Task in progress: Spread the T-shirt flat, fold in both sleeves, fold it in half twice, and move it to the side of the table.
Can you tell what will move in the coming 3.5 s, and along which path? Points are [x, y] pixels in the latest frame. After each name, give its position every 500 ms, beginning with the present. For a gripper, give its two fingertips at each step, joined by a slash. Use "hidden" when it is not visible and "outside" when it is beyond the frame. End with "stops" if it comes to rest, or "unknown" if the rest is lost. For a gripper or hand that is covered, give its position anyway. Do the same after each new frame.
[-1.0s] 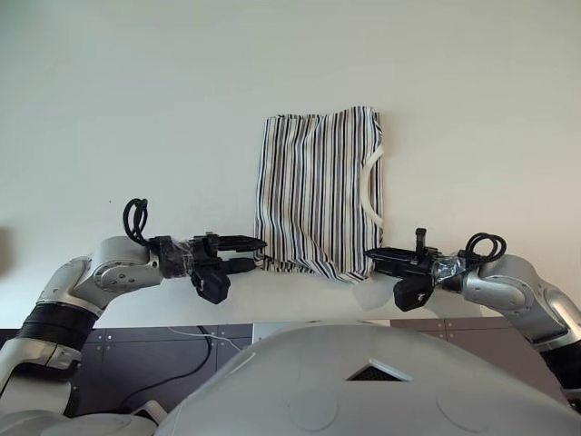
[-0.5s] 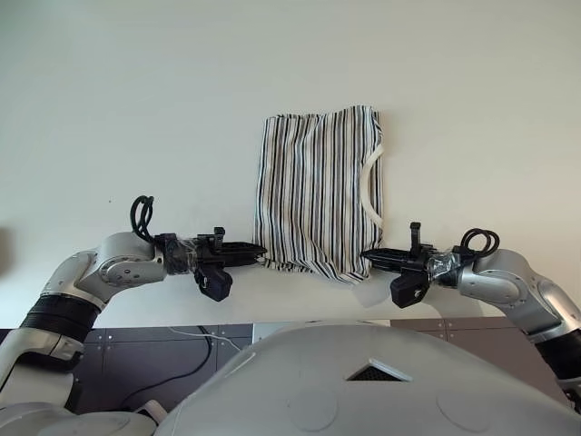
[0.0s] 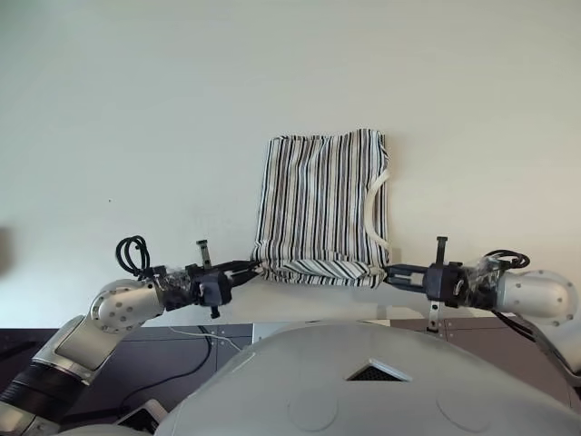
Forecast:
striped T-shirt: [323, 210] [340, 160] [344, 149] [349, 138] [530, 110] stops
left gripper: [261, 263]/[261, 271] [263, 126]/[264, 133] [237, 99]/[237, 105] [212, 73]/[211, 77] [206, 10]/[204, 15] outside outside outside
right gripper: [382, 268]/[383, 279] [387, 135]/[385, 146] [362, 132]/[363, 142] [336, 128]/[341, 139] [532, 88]/[528, 98] outside outside outside

